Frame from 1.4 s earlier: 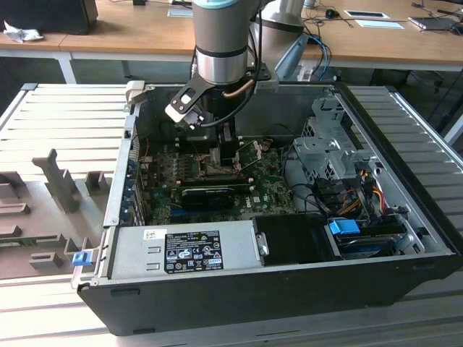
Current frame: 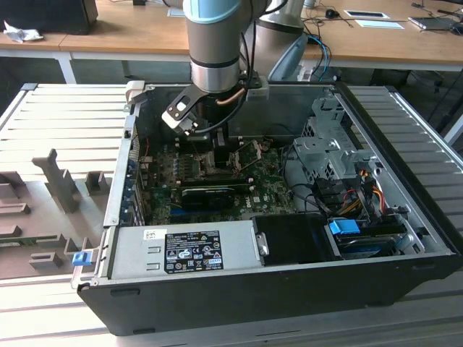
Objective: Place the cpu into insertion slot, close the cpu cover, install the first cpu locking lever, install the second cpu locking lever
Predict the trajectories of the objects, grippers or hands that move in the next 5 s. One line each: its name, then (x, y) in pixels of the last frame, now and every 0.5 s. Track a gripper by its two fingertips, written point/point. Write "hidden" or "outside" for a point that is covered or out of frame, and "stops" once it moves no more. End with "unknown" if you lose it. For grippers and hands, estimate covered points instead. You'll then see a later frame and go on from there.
gripper: (222, 174)/(220, 159) (222, 176)/(219, 161) (222, 177)/(219, 162) (222, 177)/(219, 162) (222, 178)/(220, 163) (222, 178)/(219, 163) (221, 174)/(219, 162) (220, 166)/(220, 165) (220, 164)/(220, 164) (223, 162)/(223, 162) (225, 162)/(225, 161)

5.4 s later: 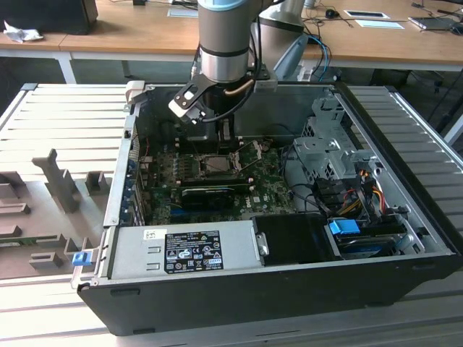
gripper: (225, 159)/(225, 159) (225, 158)/(225, 158) (225, 158)/(225, 157) (225, 156)/(225, 156) (225, 156)/(225, 155) (225, 155)/(225, 155) (225, 154)/(225, 154) (225, 153)/(225, 153) (228, 153)/(228, 153) (229, 151)/(229, 151) (232, 151)/(232, 150)

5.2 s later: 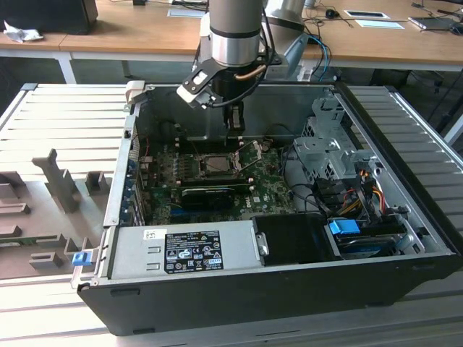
gripper: (233, 151)/(233, 150) (234, 150)/(234, 150) (237, 150)/(237, 149) (239, 149)/(239, 149) (242, 149)/(242, 149) (245, 149)/(245, 148) (250, 148)/(250, 148) (255, 148)/(255, 147) (262, 147)/(262, 147) (265, 147)/(265, 147) (269, 147)/(269, 147)

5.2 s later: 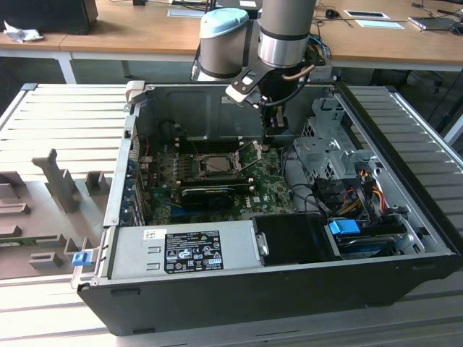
metal CPU locking lever: (248, 155) (248, 155) (248, 155) (248, 155) (248, 155) (248, 155) (247, 155) (246, 154) (243, 153) (240, 152) (237, 152)
gripper: (270, 148)/(270, 148) (270, 149)/(270, 148) (271, 151)/(271, 151) (271, 153)/(271, 153) (271, 153)/(271, 153) (270, 151)/(270, 151) (266, 152)/(266, 151) (272, 152)/(272, 152) (261, 153)/(261, 153) (251, 154)/(251, 153) (248, 154)/(247, 154)

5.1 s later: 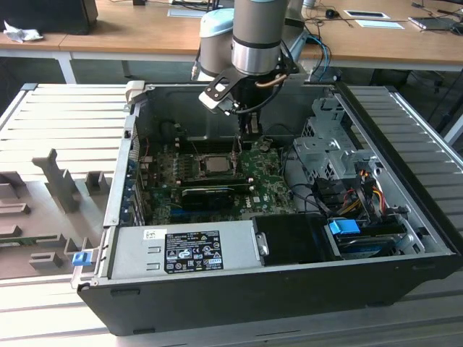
metal CPU locking lever: (237, 152) (235, 152) (233, 152) (231, 152) (229, 153) (227, 154) (225, 155) (223, 156) (221, 158) (220, 160) (218, 163)
gripper: (247, 154)/(247, 154) (246, 154)/(246, 154) (241, 154)/(241, 154) (239, 157)/(239, 157) (235, 160)/(235, 160) (231, 161)/(231, 161) (227, 162)/(227, 162) (222, 162)/(222, 162) (219, 164)/(219, 164) (215, 167)/(215, 167) (212, 170)/(212, 170)

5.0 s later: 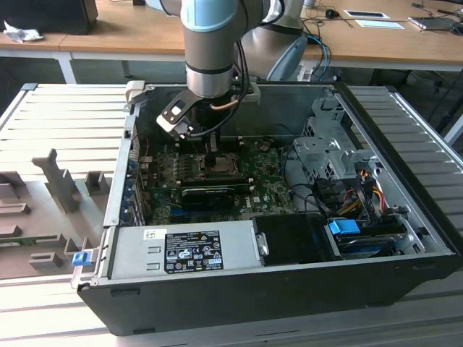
gripper: (212, 170)/(212, 170) (212, 172)/(212, 171) (212, 168)/(212, 168) (216, 168)/(216, 168) (221, 168)/(221, 168) (222, 168)/(222, 168) (222, 166)/(222, 166) (222, 164)/(222, 163) (222, 162)/(222, 161) (222, 158)/(222, 158) (223, 153)/(223, 153)

